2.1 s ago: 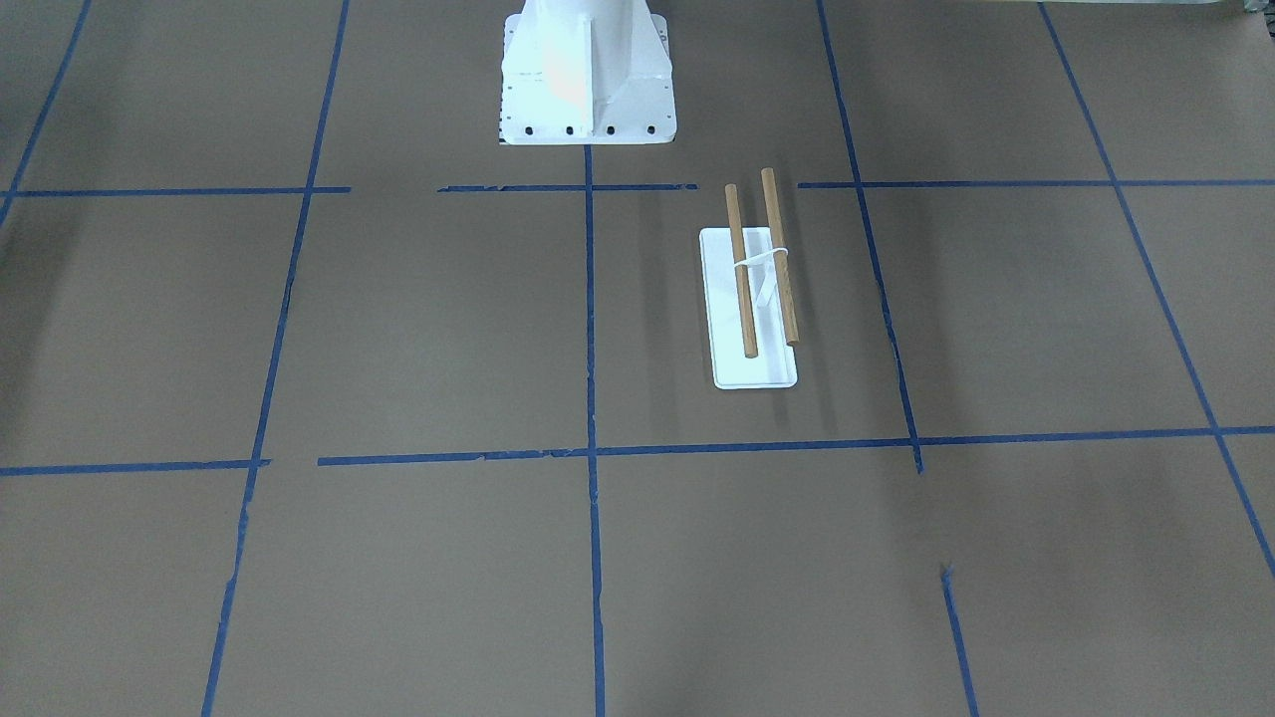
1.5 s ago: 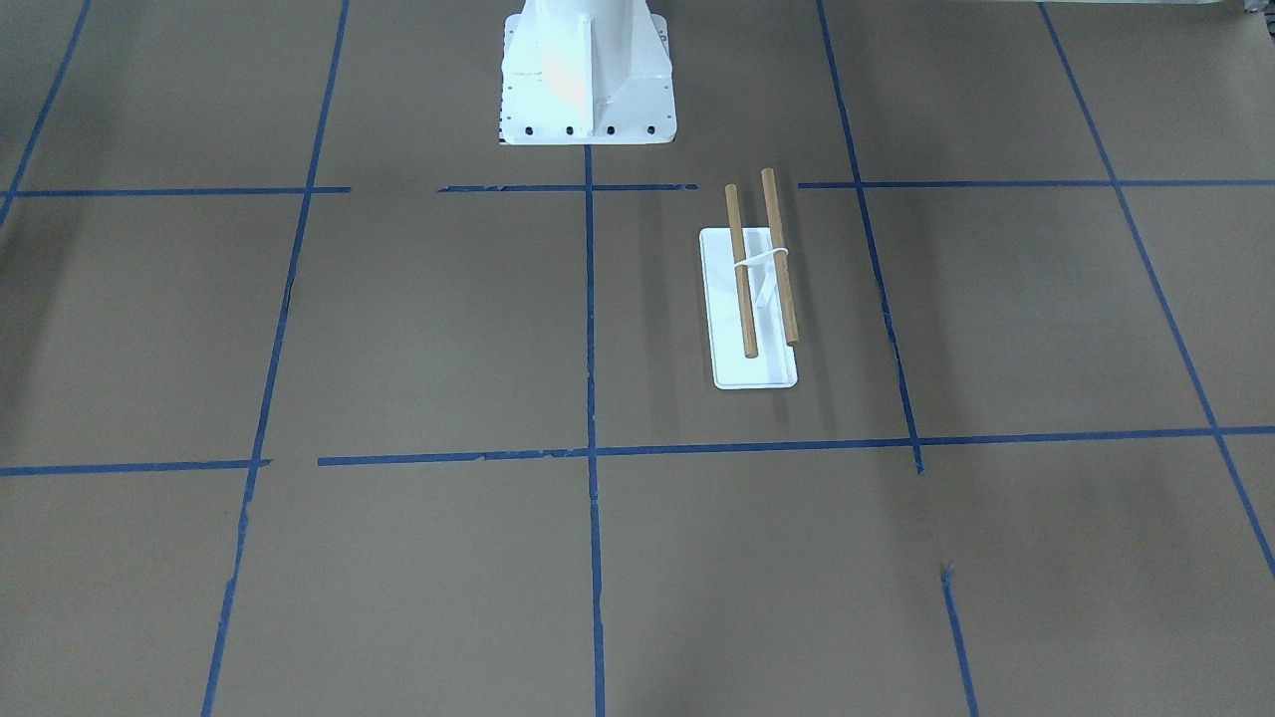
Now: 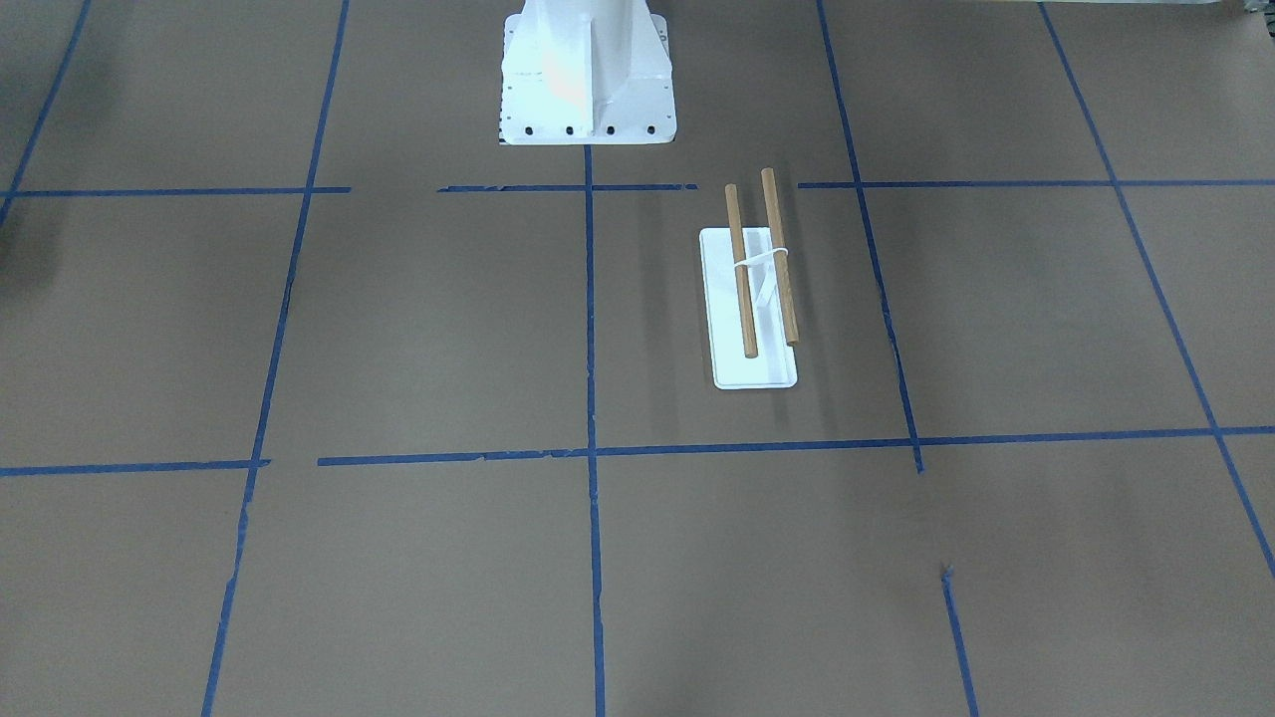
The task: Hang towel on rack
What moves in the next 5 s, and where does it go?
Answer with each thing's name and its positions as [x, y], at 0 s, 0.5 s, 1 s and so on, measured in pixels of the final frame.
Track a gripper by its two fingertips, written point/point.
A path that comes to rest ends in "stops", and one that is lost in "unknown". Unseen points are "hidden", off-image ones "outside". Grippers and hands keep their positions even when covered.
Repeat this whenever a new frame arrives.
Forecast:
purple towel: hidden hidden hidden hidden hidden hidden [76, 472] [234, 405] [387, 330] [467, 277] [519, 241]
robot's left gripper: outside outside outside outside outside outside outside/[1265, 326] [1181, 374]/[1117, 344] [1003, 341]/[975, 327] [801, 280]/[775, 279] [684, 245]/[661, 249]
robot's right gripper: outside outside outside outside outside outside outside [240, 370]/[230, 375] [407, 269]/[399, 276] [509, 206]/[504, 214] [516, 192]/[510, 200]

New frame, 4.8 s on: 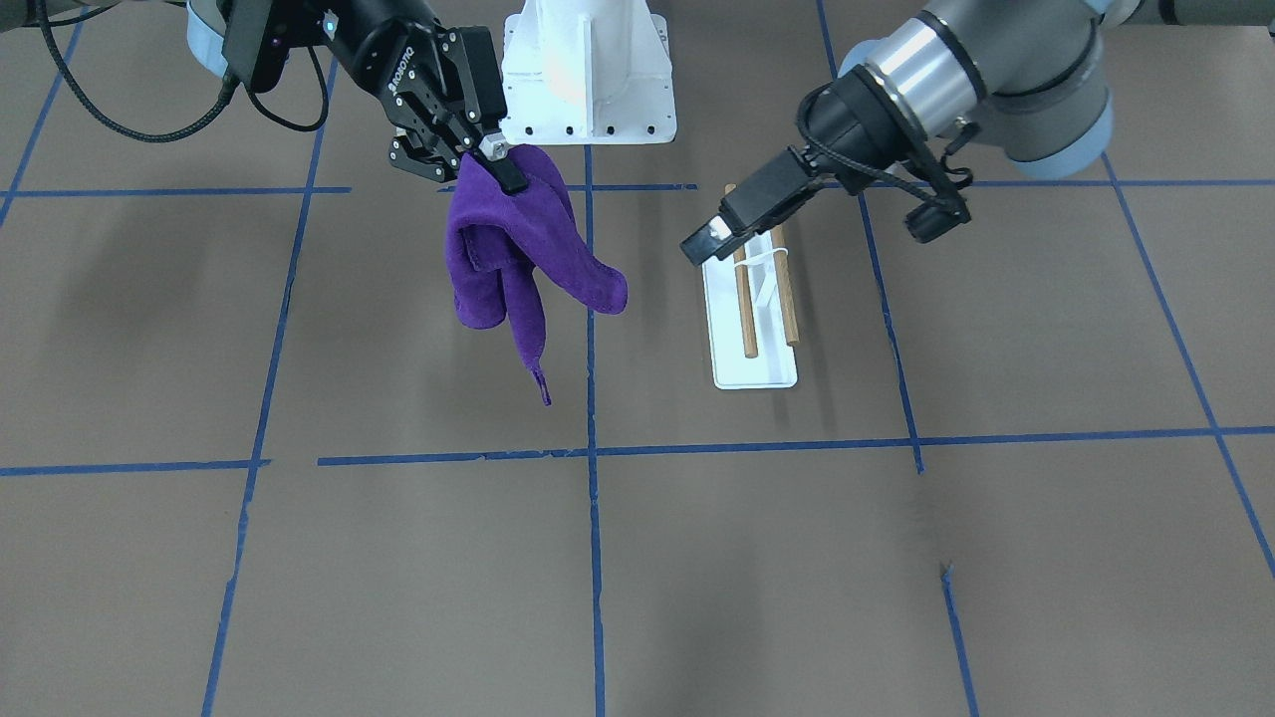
purple towel: [520, 243] [518, 237] [522, 231] [528, 223] [532, 215] [535, 205] [535, 201] [535, 197] [538, 206] [553, 245] [568, 285]
robot's left gripper: [715, 256]/[692, 258] [647, 232]/[622, 239] [623, 242]/[595, 255] [615, 245]/[589, 256] [612, 245]/[586, 255] [608, 244]/[583, 253] [604, 244]/[580, 252] [587, 248]/[582, 250] stops
robot's right gripper: [516, 194]/[510, 202] [515, 187]/[509, 196] [520, 172]/[514, 182] [524, 169]/[519, 178] [526, 167]/[521, 176] [532, 153]/[526, 162] [537, 145]/[532, 155] [538, 141]/[532, 151] [536, 140]/[531, 149] [538, 106]/[523, 138] [542, 53]/[497, 151]

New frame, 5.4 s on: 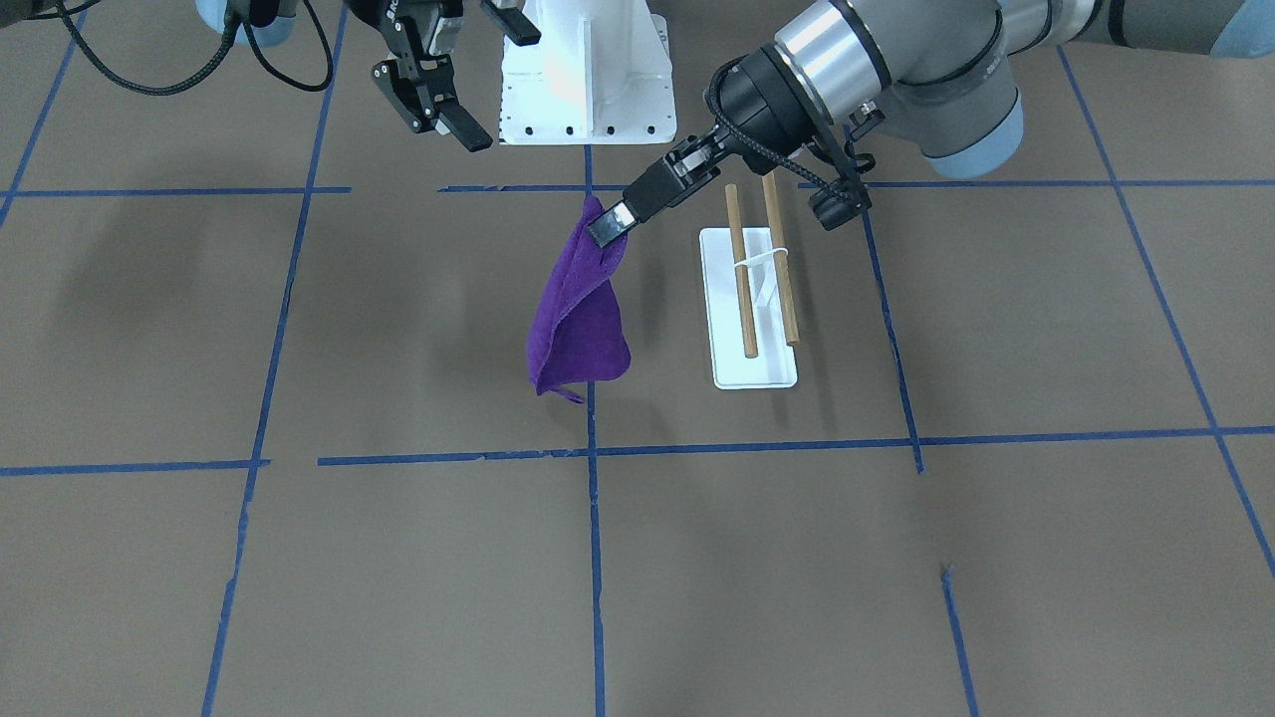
purple towel: [580, 315] [632, 244] [626, 240] [627, 233] [647, 224] [697, 246] [740, 264] [756, 269] [763, 274] [747, 280] [745, 281]
robot's left gripper: [594, 238]/[594, 238] [610, 142]/[610, 142] [636, 113]/[636, 113] [644, 141]/[643, 140] [666, 121]/[664, 121] [737, 145]/[735, 145] [812, 184]/[811, 184] [883, 224]/[881, 225] [906, 270]/[904, 270] [925, 266]/[891, 281] [952, 251]/[881, 274]
robot's right gripper: [529, 43]/[484, 143] [494, 66]/[446, 158] [395, 184]/[323, 245] [262, 294]/[162, 320] [123, 322]/[6, 341] [48, 333]/outside outside outside outside outside outside

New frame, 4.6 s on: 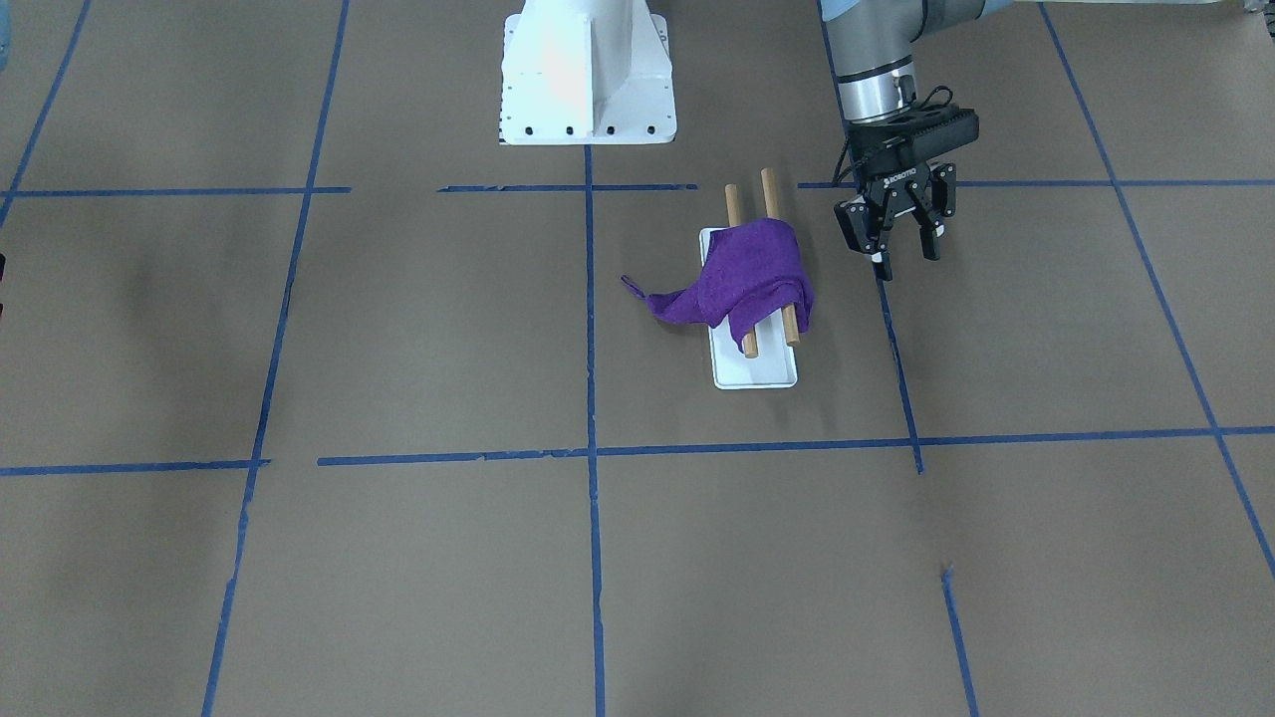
robot's left gripper: [928, 264]/[889, 281] [958, 251]/[886, 274] [1031, 272]/[948, 290] [1117, 329]/[1024, 330] [1255, 342]/[1161, 332] outside outside outside outside outside outside

